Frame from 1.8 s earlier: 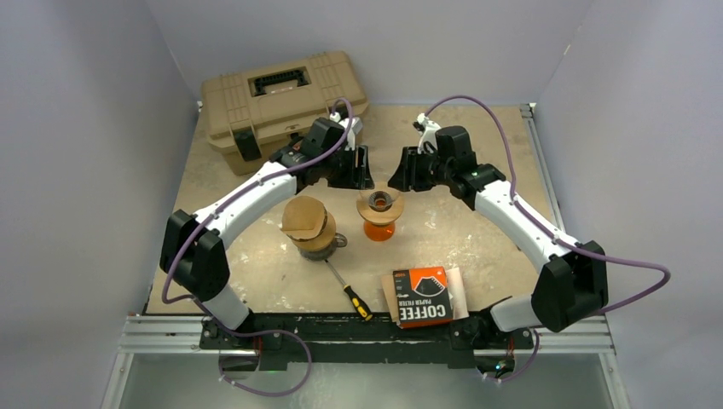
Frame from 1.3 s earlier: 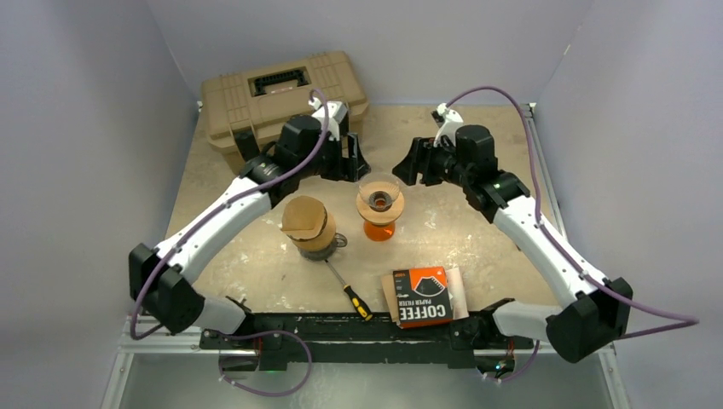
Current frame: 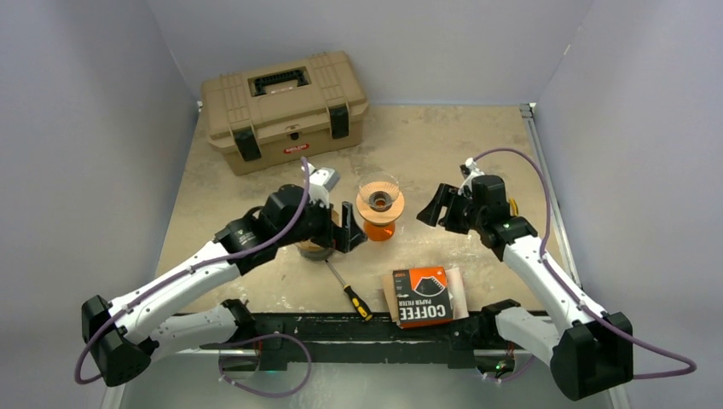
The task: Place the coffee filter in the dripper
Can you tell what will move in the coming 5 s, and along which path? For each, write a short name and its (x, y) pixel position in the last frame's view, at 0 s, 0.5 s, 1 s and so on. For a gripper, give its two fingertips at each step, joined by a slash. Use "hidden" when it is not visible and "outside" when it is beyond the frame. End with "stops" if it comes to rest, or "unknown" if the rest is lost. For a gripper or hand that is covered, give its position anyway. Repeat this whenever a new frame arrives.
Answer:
robot's left gripper: (339, 226)/(366, 237) (358, 262)/(384, 277) (361, 268)/(387, 280) (359, 248)/(386, 261) (367, 245)/(392, 262) (382, 259)/(391, 293) (379, 276)/(381, 309) (385, 284)/(383, 310) (391, 289)/(390, 305) (389, 295)/(389, 296) (388, 290)/(388, 291)

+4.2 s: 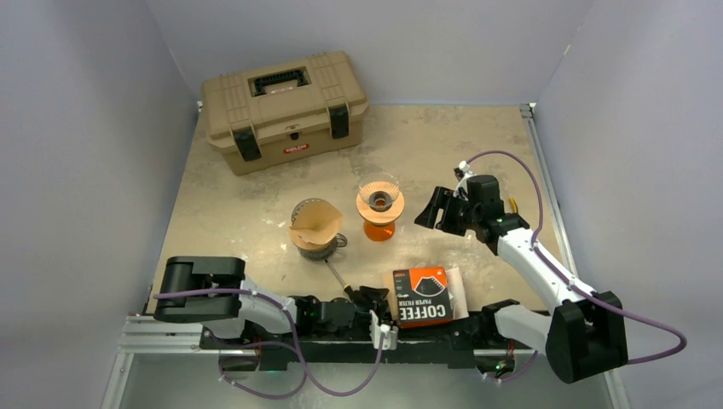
brown paper coffee filter: (404, 296) (404, 296) (404, 296) (404, 296) (404, 296) (404, 296) (402, 291) (398, 283) (396, 260) (396, 210) (387, 169)
robot's left gripper: (391, 291)/(391, 301) (389, 294)/(389, 295) (384, 287)/(385, 295) (391, 286)/(389, 305) (395, 288)/(394, 302) (396, 294)/(396, 295) (386, 291)/(386, 292) (381, 282)/(382, 283) (389, 272)/(390, 273) (393, 215)/(394, 216) (372, 173)/(373, 174)
robot's right gripper: (416, 220)/(435, 224) (416, 219)/(435, 223) (416, 218)/(435, 223) (416, 219)/(435, 223) (416, 218)/(435, 223) (416, 218)/(435, 223) (416, 218)/(435, 223) (416, 218)/(435, 223) (421, 199)/(443, 203) (438, 174)/(464, 179) (424, 173)/(445, 175)

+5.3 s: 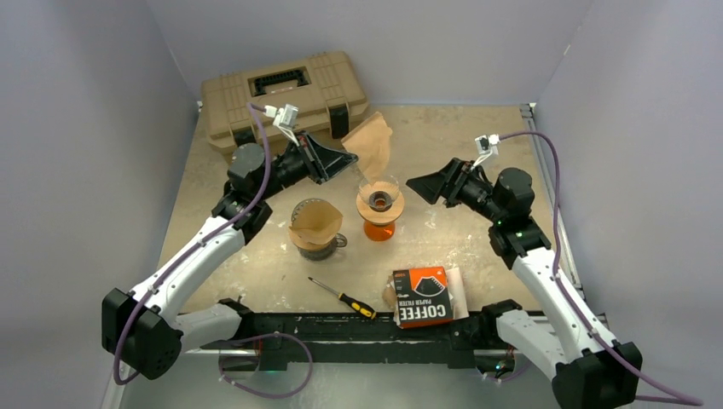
brown paper coffee filter: (371, 145) (373, 151) (376, 156) (377, 158) (378, 160) (381, 163) (383, 159) (388, 158) (393, 161) stops
robot's left gripper: (357, 156)/(357, 156) (358, 164)/(358, 164) (358, 167)/(358, 167) (358, 169)/(358, 169) (359, 170)/(360, 170) (362, 172)/(362, 172) (361, 172)/(364, 176) (341, 161)/(356, 172) (318, 162)/(345, 177) (325, 169)/(350, 183) (346, 174)/(372, 191)
robot's right gripper: (409, 180)/(424, 180) (403, 173)/(413, 169) (396, 168)/(404, 166) (394, 168)/(402, 165) (389, 171)/(395, 168) (383, 172)/(385, 169) (386, 165)/(386, 165) (395, 161)/(395, 161) (398, 168)/(398, 168) (398, 162)/(398, 162) (400, 161)/(400, 161)

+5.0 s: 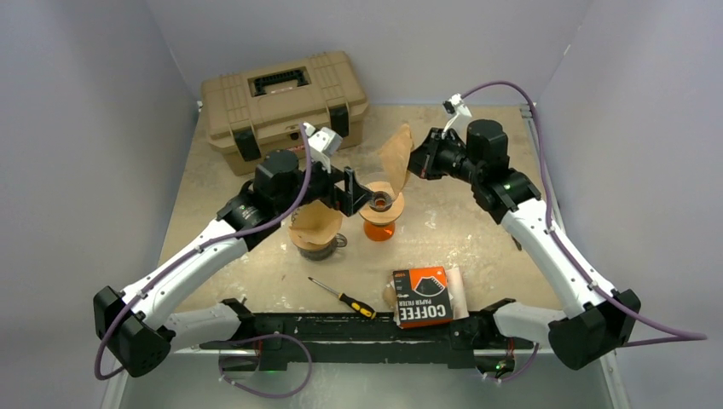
brown paper coffee filter: (395, 158) (385, 167) (378, 171) (377, 167) (377, 167) (376, 169) (373, 169) (369, 169) (367, 169) (369, 172) (371, 175)
robot's left gripper: (347, 174)/(373, 192) (333, 166)/(365, 178) (351, 172)/(380, 184) (364, 171)/(391, 183) (353, 168)/(380, 176) (344, 160)/(368, 164) (354, 162)/(370, 166) (357, 164)/(358, 165) (364, 167)/(365, 167) (371, 166)/(371, 167) (371, 166)/(372, 167)
robot's right gripper: (400, 160)/(400, 160) (388, 169)/(388, 169) (380, 175)/(380, 175) (375, 171)/(375, 171) (376, 169)/(376, 169) (378, 173)/(378, 173) (377, 173)/(377, 173) (377, 173)/(377, 173) (373, 169)/(389, 167) (371, 168)/(384, 165) (373, 174)/(388, 171)

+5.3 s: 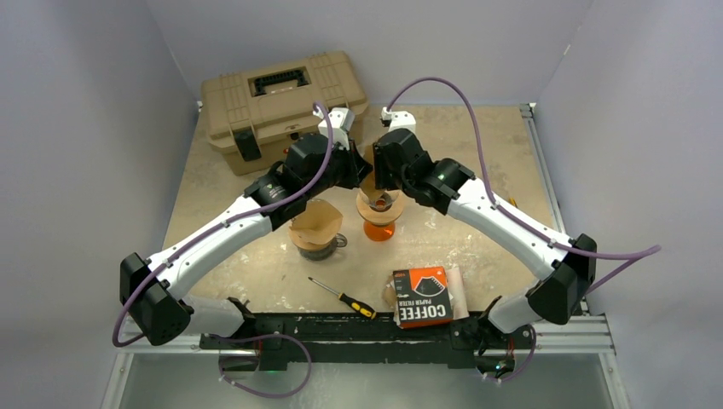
robot's left gripper: (371, 166)/(372, 167) (363, 168)/(363, 168) (362, 170)/(362, 170) (368, 173)/(369, 173) (372, 186)/(373, 187) (371, 186)/(371, 186) (368, 188)/(376, 189) (362, 187)/(380, 189) (353, 178)/(376, 182) (346, 179)/(370, 183) (349, 183)/(370, 187)
robot's right gripper: (378, 173)/(392, 171) (384, 175)/(398, 173) (382, 178)/(398, 176) (385, 167)/(403, 166) (385, 170)/(402, 169) (385, 172)/(401, 172) (387, 178)/(405, 178) (385, 172)/(406, 173) (385, 174)/(407, 174) (383, 179)/(404, 179) (384, 185)/(399, 184)

